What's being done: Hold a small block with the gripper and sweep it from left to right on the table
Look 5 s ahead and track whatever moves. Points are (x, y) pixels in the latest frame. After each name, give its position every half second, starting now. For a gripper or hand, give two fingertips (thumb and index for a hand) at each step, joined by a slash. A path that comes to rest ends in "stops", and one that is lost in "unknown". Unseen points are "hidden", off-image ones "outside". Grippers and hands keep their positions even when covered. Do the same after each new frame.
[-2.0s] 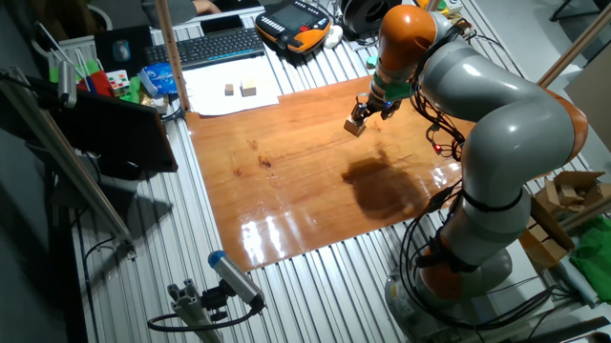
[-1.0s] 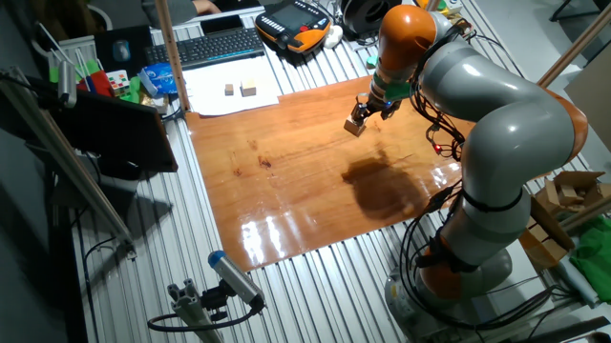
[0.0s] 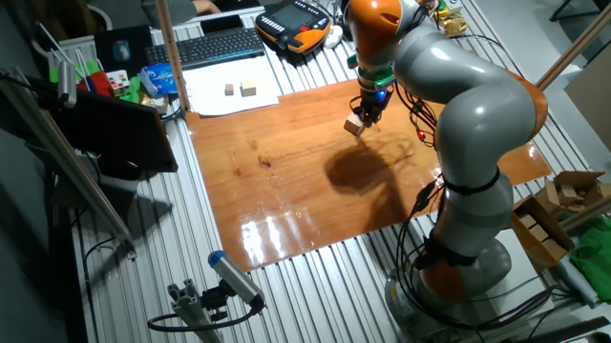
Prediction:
gripper: (367, 124)/(372, 121) (370, 123)/(370, 123) (370, 123)/(370, 123) (369, 123)/(369, 123) (369, 123)/(369, 123) (369, 123)/(369, 123) (359, 119)/(366, 114) (351, 115)/(363, 106) stops

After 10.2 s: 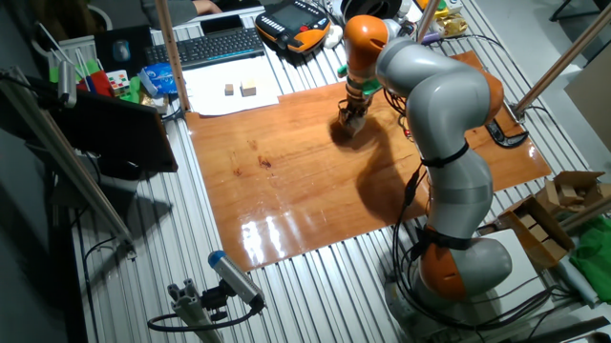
small wooden block: (355, 124) (355, 124) (355, 124) (354, 125) (354, 125) (354, 125) (352, 125) (349, 124) (346, 124) (342, 123) (339, 123)
gripper: (345, 125)/(358, 116) (344, 125)/(358, 117) (344, 124)/(359, 117) (344, 123)/(360, 118) (344, 123)/(359, 118) (344, 123)/(359, 118) (343, 123)/(358, 118) (340, 122)/(355, 118) (336, 122)/(352, 117) (333, 122)/(349, 117) (329, 121)/(345, 117)

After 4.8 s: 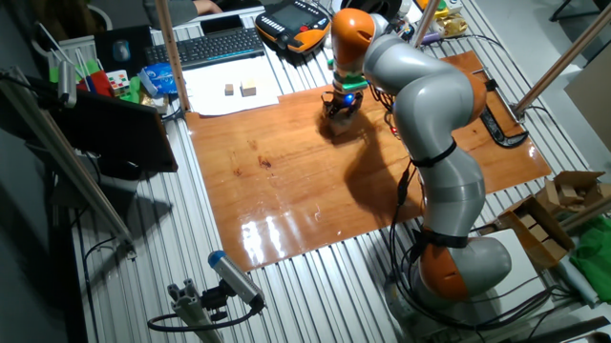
small wooden block: (340, 123) (338, 124) (335, 125) (332, 125) (328, 127) (324, 129) (321, 131) (317, 134) (312, 138) (309, 140) (306, 142)
gripper: (330, 121)/(346, 117) (328, 121)/(344, 117) (324, 123)/(340, 119) (321, 124)/(338, 120) (318, 124)/(335, 121) (315, 127)/(331, 124) (311, 129)/(328, 126) (308, 131)/(325, 128) (303, 134)/(320, 132) (299, 136)/(317, 134) (295, 139)/(314, 136)

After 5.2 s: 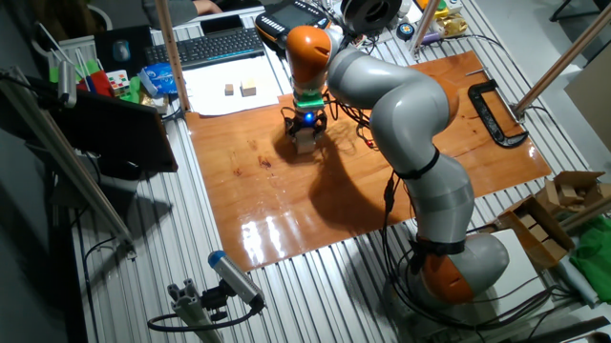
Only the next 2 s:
human hand: (214, 7)/(221, 12) (216, 6)/(222, 12) (220, 8)/(226, 15) (228, 15)/(233, 24) (236, 22)/(241, 33)
gripper: (293, 139)/(314, 136) (294, 135)/(316, 133) (301, 125)/(322, 123) (309, 120)/(328, 116) (312, 119)/(331, 116)

